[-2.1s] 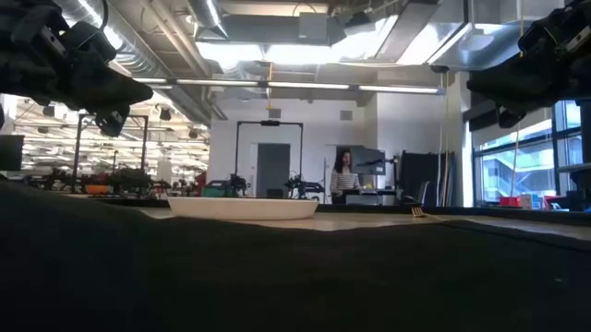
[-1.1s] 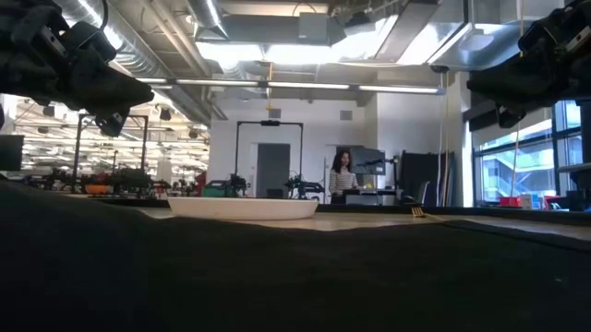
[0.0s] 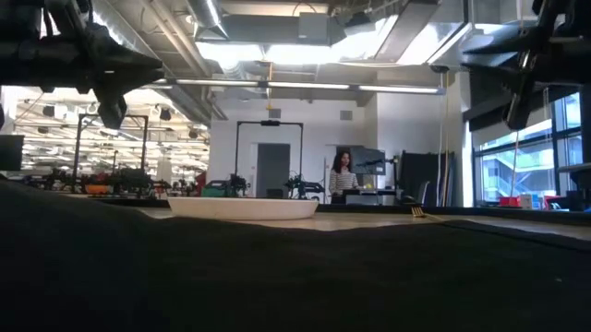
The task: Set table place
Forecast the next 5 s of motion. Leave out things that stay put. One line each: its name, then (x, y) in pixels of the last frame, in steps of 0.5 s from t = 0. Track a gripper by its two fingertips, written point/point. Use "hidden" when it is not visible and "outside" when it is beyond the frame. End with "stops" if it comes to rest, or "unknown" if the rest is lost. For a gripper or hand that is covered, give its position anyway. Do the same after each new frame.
white plate: (243, 208) (243, 208) (243, 208) (243, 208) (243, 208) (244, 208) (247, 199) (249, 177) (254, 189) (264, 208) (269, 214)
robot's left gripper: (163, 72)/(162, 65) outside outside (254, 48)/(257, 40) (275, 148)/(278, 145) (273, 203)/(277, 203) (282, 220)/(284, 221) (260, 167)/(260, 167) (283, 162)/(283, 162) (313, 231)/(317, 230) (364, 134)/(381, 119)
robot's right gripper: (462, 51)/(460, 60) outside outside outside outside outside outside outside outside outside outside

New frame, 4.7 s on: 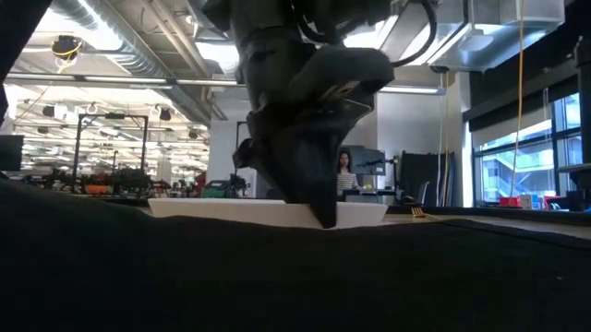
robot's left gripper: (318, 225)/(330, 221) (358, 85)/(373, 69) outside outside outside outside outside outside outside outside outside

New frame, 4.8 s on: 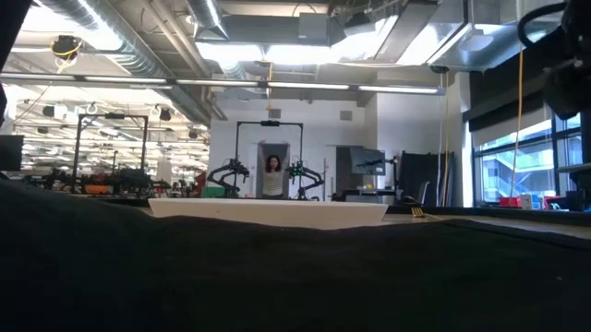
red bowl: hidden (582, 22) hidden (369, 44) (310, 103) (283, 118) (275, 140) (271, 157) (265, 173) (261, 177) (261, 177)
robot's right gripper: outside outside outside (375, 86)/(375, 86) (333, 129)/(333, 130) (317, 129)/(318, 129) (308, 158)/(308, 158) (302, 161)/(302, 161) (297, 177)/(297, 177) (295, 176)/(303, 179) (300, 104)/(306, 111)

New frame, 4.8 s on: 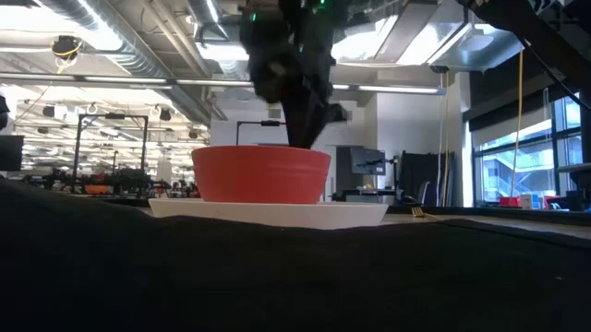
gold fork: (429, 216) (429, 216) (429, 216) (429, 216) (429, 216) (429, 216) (429, 199) (429, 170) (425, 164) (419, 183) (413, 206)
robot's right gripper: (294, 147)/(301, 151) (342, 96)/(347, 100) (406, 136)/(415, 137) (424, 189)/(434, 190) (422, 195)/(432, 195) (426, 222)/(436, 221) (430, 220)/(432, 220) (425, 181)/(426, 181) (427, 159)/(429, 159) (418, 211)/(420, 212) (417, 230)/(425, 231)

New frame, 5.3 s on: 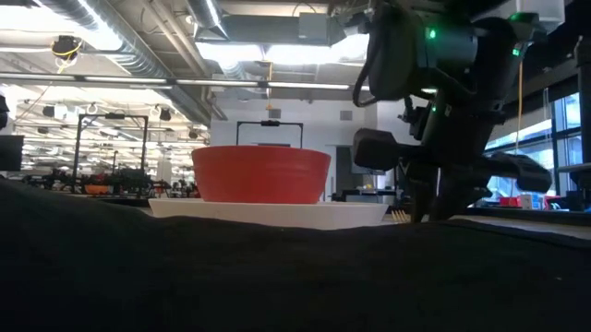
metal spoon: hidden hidden hidden hidden hidden hidden hidden hidden hidden (166, 28) (177, 67)
robot's left gripper: outside outside (142, 12)/(147, 7) outside outside outside outside outside outside outside (162, 74)/(162, 73)
robot's right gripper: (415, 228)/(429, 230) (412, 106)/(424, 107) outside outside outside outside outside outside outside stops

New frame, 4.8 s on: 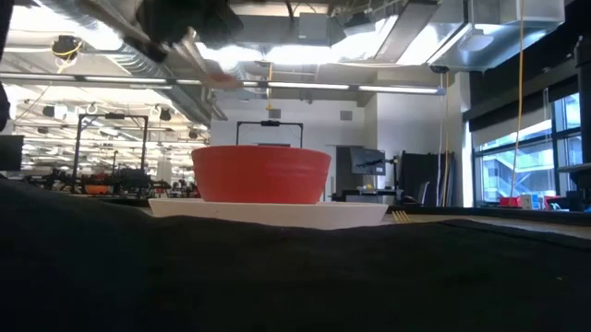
metal spoon: (166, 50) (194, 93) (212, 127) (216, 144) (211, 158) stops
robot's left gripper: (153, 45)/(154, 44) (201, 92)/(202, 90) (213, 132)/(214, 131) (215, 149)/(216, 148) (209, 165)/(210, 164) (208, 178)/(213, 172) (283, 120)/(291, 104) outside outside outside outside

